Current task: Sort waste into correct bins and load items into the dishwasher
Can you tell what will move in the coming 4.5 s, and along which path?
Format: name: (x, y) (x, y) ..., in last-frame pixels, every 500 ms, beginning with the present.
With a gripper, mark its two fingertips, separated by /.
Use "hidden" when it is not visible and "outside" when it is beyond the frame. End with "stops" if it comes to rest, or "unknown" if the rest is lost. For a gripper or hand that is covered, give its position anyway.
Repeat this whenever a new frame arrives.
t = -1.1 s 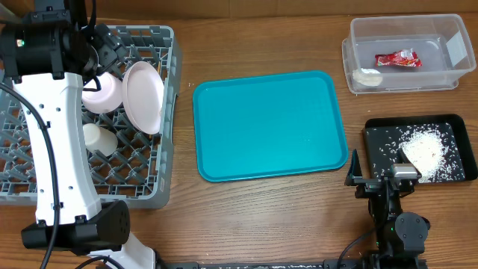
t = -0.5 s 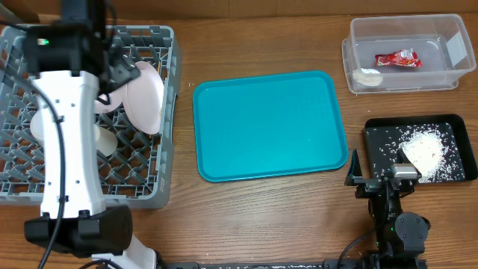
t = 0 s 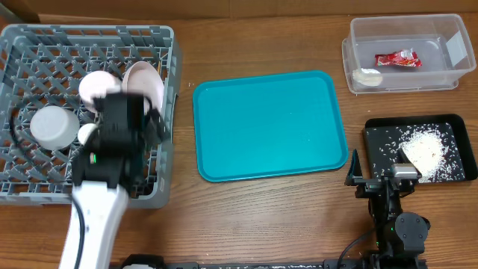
robot's left gripper: (114, 142)/(152, 123) (109, 172)/(146, 153) (128, 153)/(167, 150) (123, 160)/(162, 155) stops

